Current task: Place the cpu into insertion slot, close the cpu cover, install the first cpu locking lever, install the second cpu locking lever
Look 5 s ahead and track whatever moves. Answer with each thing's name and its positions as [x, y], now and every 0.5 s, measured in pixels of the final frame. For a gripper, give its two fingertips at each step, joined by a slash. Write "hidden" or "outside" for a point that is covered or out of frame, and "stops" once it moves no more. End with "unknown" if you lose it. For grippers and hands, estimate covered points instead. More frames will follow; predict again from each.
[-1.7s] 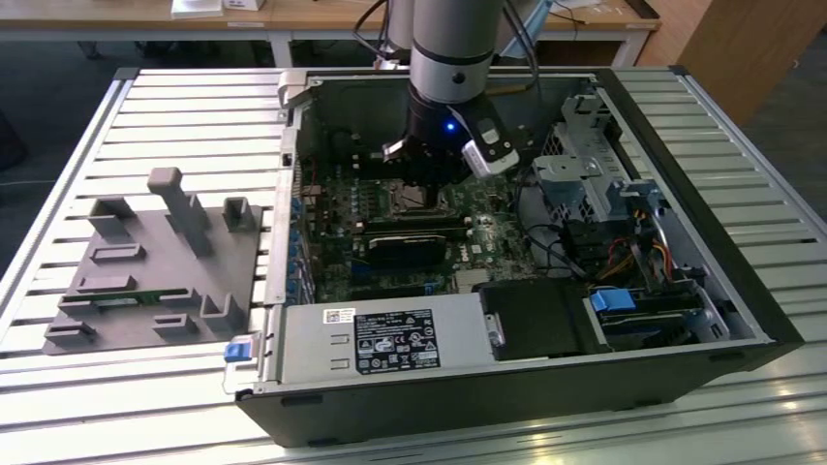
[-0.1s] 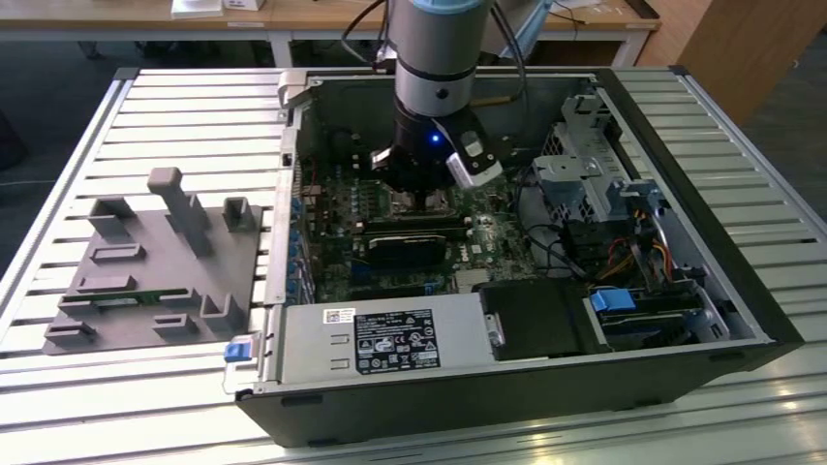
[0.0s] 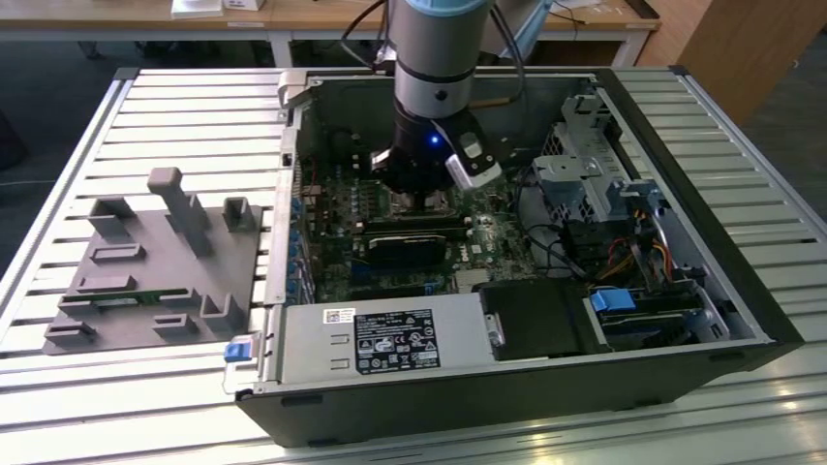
gripper: [417, 215]/[417, 215] [415, 217]/[415, 217] [413, 219]/[412, 219] [408, 221]/[407, 221] [402, 221]/[402, 221] [401, 222]/[401, 222] [400, 223]/[399, 223] stops

